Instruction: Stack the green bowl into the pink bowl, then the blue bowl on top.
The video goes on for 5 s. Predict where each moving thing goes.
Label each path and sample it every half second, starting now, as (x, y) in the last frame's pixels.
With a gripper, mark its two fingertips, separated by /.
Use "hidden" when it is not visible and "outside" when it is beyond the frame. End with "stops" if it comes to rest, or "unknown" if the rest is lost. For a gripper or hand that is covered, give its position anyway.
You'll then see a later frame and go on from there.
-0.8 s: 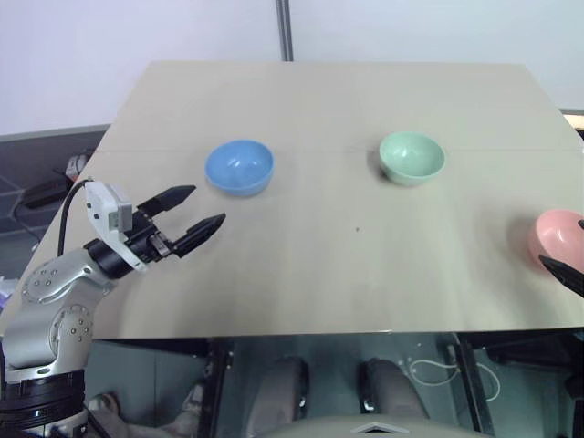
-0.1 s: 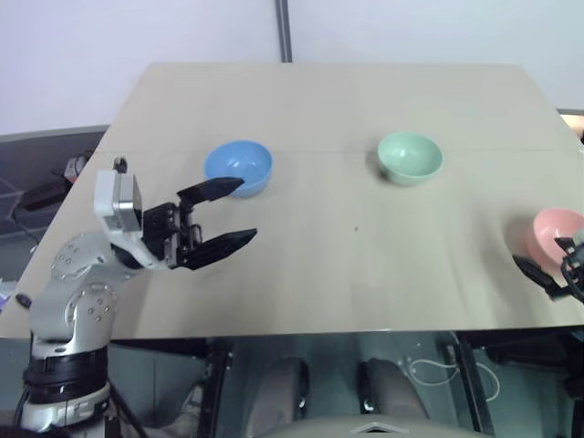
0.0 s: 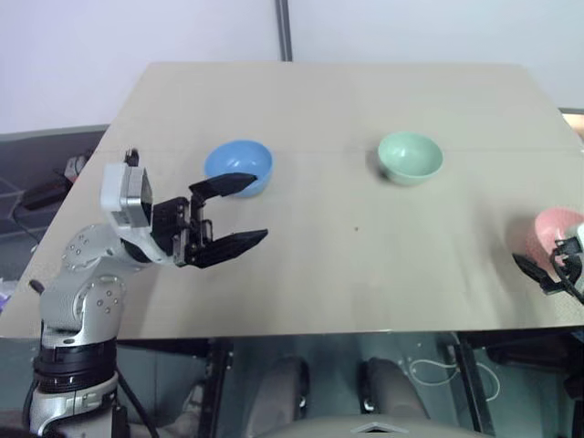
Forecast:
pink bowl: (562, 241) (565, 234) (490, 224) (415, 215) (355, 208) (360, 208) (364, 209) stops
green bowl: (411, 158) (411, 158) (409, 157) (407, 155) (406, 154) (391, 173) (376, 192) (367, 203) stops
blue bowl: (238, 168) (238, 168) (235, 168) (232, 167) (230, 167) (232, 166) (234, 165) (238, 164) (247, 153) (348, 138) (370, 165)
left gripper: (257, 177)/(268, 231) (263, 177)/(273, 230) (258, 182)/(272, 230) (253, 187)/(271, 230) (247, 190)/(269, 229) (236, 180)/(264, 215) (226, 170)/(258, 200) (229, 167)/(258, 194) (253, 170)/(262, 184) (347, 173)/(352, 183) (322, 160)/(338, 186)
right gripper: (554, 241)/(512, 254) (544, 237)/(527, 244) (498, 211)/(480, 224) (453, 184)/(434, 205) (411, 162)/(393, 188) (393, 166)/(376, 198) (375, 171)/(358, 208) (373, 171)/(353, 212) (396, 177)/(370, 215) (465, 203)/(430, 236) (477, 199)/(441, 231)

